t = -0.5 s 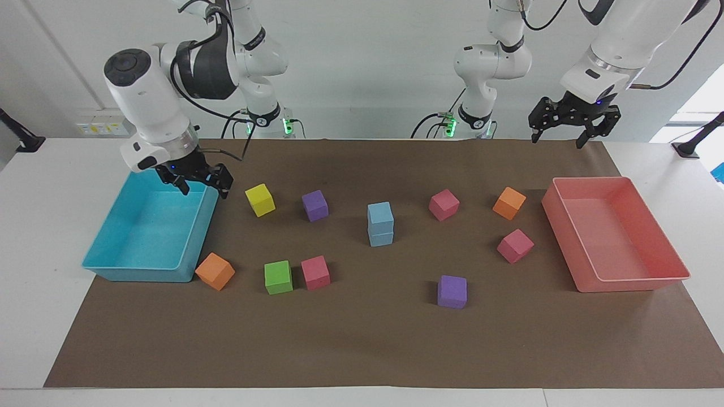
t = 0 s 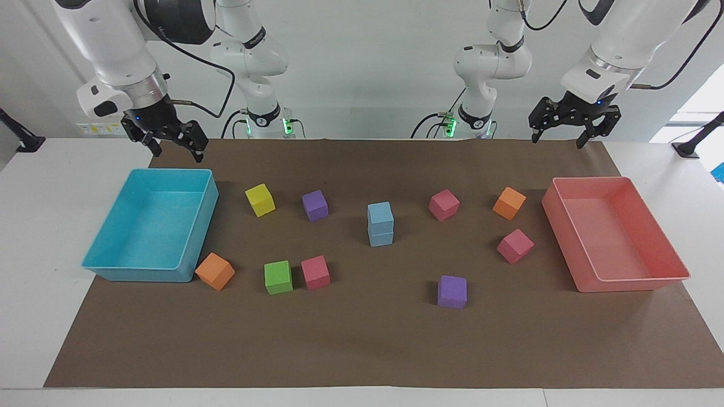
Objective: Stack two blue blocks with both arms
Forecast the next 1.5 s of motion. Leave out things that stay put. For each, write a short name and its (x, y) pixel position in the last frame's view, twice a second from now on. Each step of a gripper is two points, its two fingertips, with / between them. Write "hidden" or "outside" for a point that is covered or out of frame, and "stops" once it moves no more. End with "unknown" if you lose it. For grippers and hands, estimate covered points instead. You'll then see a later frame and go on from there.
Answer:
robot's right gripper: (160, 155)/(199, 160) (146, 120)/(188, 124) (149, 111)/(191, 116) (151, 112)/(193, 116)

